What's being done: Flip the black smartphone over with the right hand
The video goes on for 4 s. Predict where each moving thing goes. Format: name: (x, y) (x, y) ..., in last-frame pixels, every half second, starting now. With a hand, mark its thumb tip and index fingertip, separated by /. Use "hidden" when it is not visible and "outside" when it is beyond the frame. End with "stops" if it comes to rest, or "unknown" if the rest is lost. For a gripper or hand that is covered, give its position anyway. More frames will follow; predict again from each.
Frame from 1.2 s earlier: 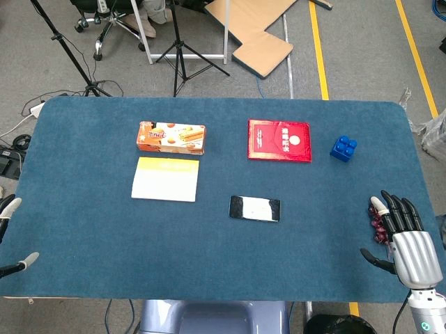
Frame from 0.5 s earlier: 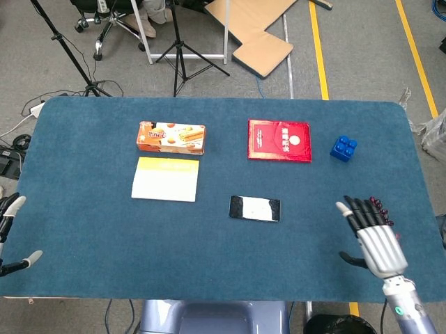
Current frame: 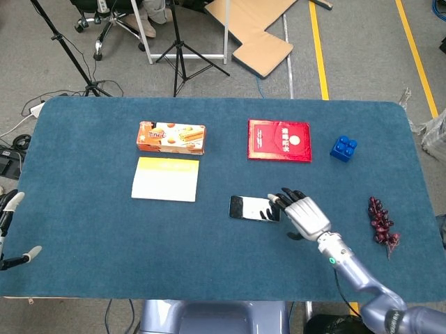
black smartphone with light blue back: (254, 209) (254, 209) (254, 208) (254, 207) (253, 206) (253, 213) (254, 220) (255, 216) (255, 216)
right robot hand: (288, 235)/(269, 196) (267, 226)/(248, 197) (260, 221)/(242, 198) (257, 217)/(240, 196) (255, 214)/(239, 197) (254, 220)/(239, 208) (256, 222)/(243, 214) (259, 204)/(248, 194) (283, 199)/(271, 172)

